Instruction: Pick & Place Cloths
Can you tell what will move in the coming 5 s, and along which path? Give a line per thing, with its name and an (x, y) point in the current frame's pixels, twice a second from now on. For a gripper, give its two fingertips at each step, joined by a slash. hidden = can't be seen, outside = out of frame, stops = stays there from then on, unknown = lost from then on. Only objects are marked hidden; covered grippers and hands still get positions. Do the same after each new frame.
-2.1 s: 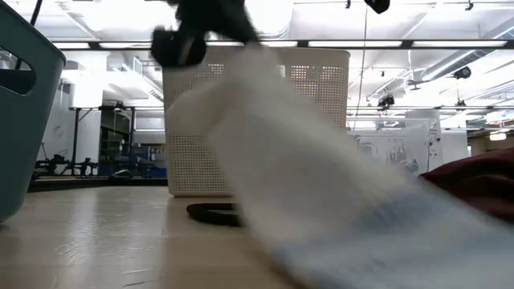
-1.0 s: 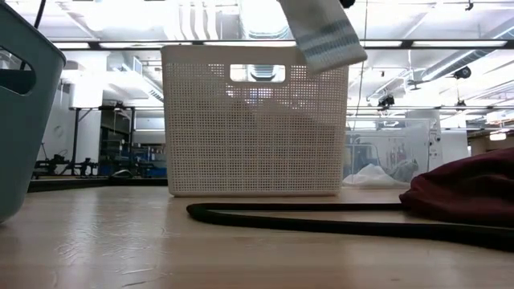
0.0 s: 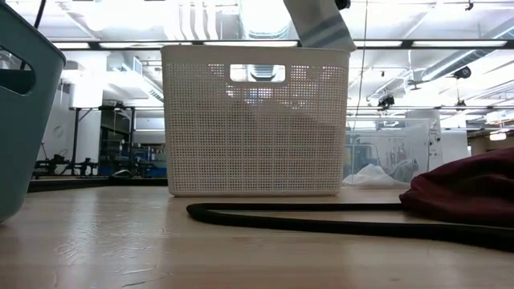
white sock with blue stripes: (316, 18) (336, 45) (356, 72) (376, 100) (383, 151) (384, 161) stops
maroon garment with tag: (471, 189) (471, 189) (471, 189) (471, 189) (471, 189) (471, 189) (471, 189) (473, 190) (467, 178) (434, 96) (377, 43)
robot's right gripper: outside (329, 11)/(329, 12) (343, 47)/(344, 47) (353, 87)/(357, 86) (360, 102)/(372, 103) (373, 57)/(380, 69) (462, 82)/(458, 104) outside outside (418, 58)/(418, 59) outside

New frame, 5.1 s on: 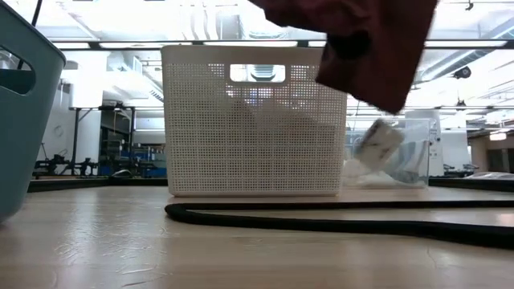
maroon garment with tag: (365, 32) (304, 15) (307, 7) (315, 6) (302, 6) (271, 8) hidden hidden hidden hidden (22, 8)

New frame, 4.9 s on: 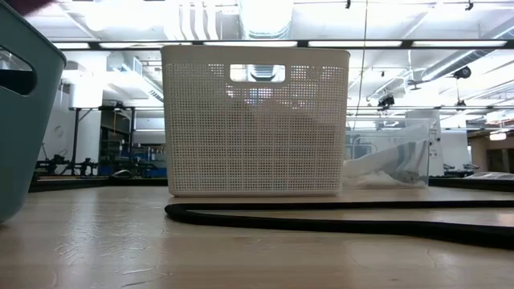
maroon garment with tag: (24, 6) (15, 13) (11, 16) stops
robot's left gripper: outside outside outside outside outside outside outside (140, 14)/(139, 13) (132, 35)/(131, 34) (132, 54)/(132, 53) (132, 55)/(132, 54)
robot's right gripper: outside outside outside outside outside outside outside (395, 32)/(395, 32) (397, 56)/(397, 56) (398, 69)/(398, 69) (398, 69)/(398, 69)

